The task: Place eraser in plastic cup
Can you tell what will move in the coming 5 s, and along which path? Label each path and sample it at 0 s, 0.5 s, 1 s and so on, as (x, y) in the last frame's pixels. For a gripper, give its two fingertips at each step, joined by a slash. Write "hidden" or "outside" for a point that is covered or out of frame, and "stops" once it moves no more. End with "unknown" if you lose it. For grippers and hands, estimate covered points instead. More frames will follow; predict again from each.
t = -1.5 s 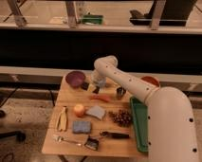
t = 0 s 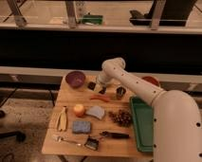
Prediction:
black rectangular eraser: (97, 88) (99, 88) (99, 89) (96, 84) (94, 80) (95, 76) (97, 77) (99, 77) (99, 77) (98, 77) (97, 76)
robot's right gripper: (95, 88)/(96, 83) (96, 89)/(98, 83) (96, 90)/(99, 82) (96, 83)/(98, 79) (92, 77)/(93, 76) (94, 73)/(94, 72) (95, 75)/(96, 74) (98, 75)/(98, 74) (99, 74)/(99, 73) (96, 78)/(97, 70) (94, 81)/(97, 66)

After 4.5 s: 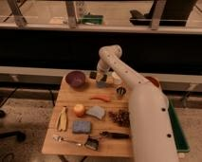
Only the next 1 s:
robot's right gripper: (96, 78)/(97, 70) (94, 81)/(97, 66) (95, 82)/(96, 67)

